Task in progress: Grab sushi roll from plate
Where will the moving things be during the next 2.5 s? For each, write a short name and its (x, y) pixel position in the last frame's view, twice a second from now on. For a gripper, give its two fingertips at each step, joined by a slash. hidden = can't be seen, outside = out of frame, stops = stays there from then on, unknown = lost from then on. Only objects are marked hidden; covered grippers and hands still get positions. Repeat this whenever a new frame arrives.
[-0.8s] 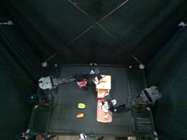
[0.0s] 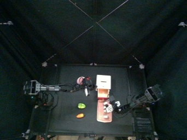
robot's left gripper: (98, 83)/(99, 87) (89, 94)/(89, 98) (85, 97)/(85, 100) stops

